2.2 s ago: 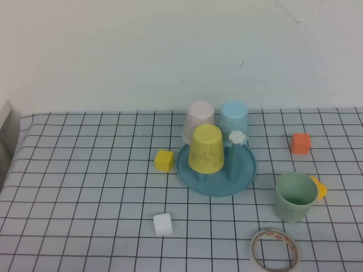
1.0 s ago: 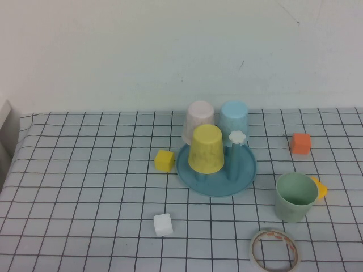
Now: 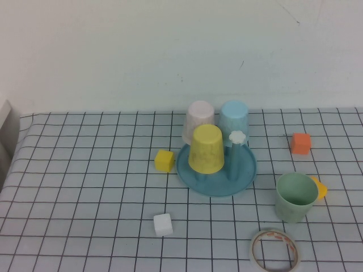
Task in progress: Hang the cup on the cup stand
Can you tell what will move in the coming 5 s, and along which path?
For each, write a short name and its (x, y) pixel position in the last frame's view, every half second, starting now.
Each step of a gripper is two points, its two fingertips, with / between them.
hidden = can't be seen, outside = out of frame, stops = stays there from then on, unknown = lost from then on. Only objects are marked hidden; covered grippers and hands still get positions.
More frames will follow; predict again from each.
green cup: (296, 197) (296, 197) (296, 197) (296, 197) (296, 197) (296, 191) (286, 163) (246, 125) (206, 88) (199, 94) (175, 146)
robot's left gripper: outside outside outside (7, 231)/(7, 231) (7, 228)/(7, 228) (7, 229)/(7, 229) (6, 219)/(6, 219) outside outside (64, 130)/(64, 130) (106, 158)/(104, 130)
robot's right gripper: outside outside outside outside (309, 184)/(324, 176) (303, 199)/(312, 194) (304, 137)/(305, 136) (323, 24)/(325, 23) (212, 10)/(214, 10) (217, 91)/(218, 91) (184, 125)/(186, 124)

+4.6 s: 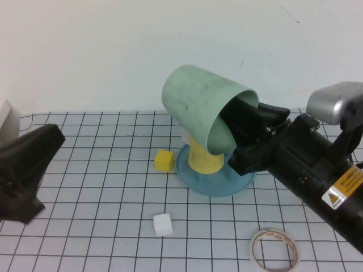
green cup: (208, 108) (167, 155) (137, 167) (112, 177) (109, 176) (105, 171) (104, 160) (88, 90) (170, 84) (255, 95) (251, 112)
robot's left gripper: (59, 130)/(60, 131) (117, 163)/(110, 129) (115, 162)/(107, 126) (111, 161)/(105, 126) (105, 154)/(100, 123) (103, 154)/(100, 124) (97, 139)/(104, 119) (75, 46)/(105, 53) (176, 26)/(206, 46) (261, 68)/(287, 89) (253, 90)/(278, 106)
robot's right gripper: (219, 98)/(220, 98) (180, 137)/(181, 136) (158, 120)/(159, 119) (124, 150)/(125, 148) (117, 138)/(118, 136) (113, 138)/(114, 137) (115, 180)/(130, 139) (200, 217)/(220, 180) (329, 234)/(329, 234) outside outside

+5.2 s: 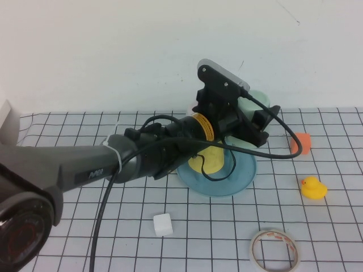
green cup: (248, 118) (243, 128) (241, 139) (239, 150) stops
robot's left gripper: (251, 92)/(276, 107) (246, 104)/(270, 118) (246, 113)/(269, 125) (245, 95)/(274, 116) outside outside (47, 150)/(47, 150) (84, 227)/(84, 227) outside outside outside

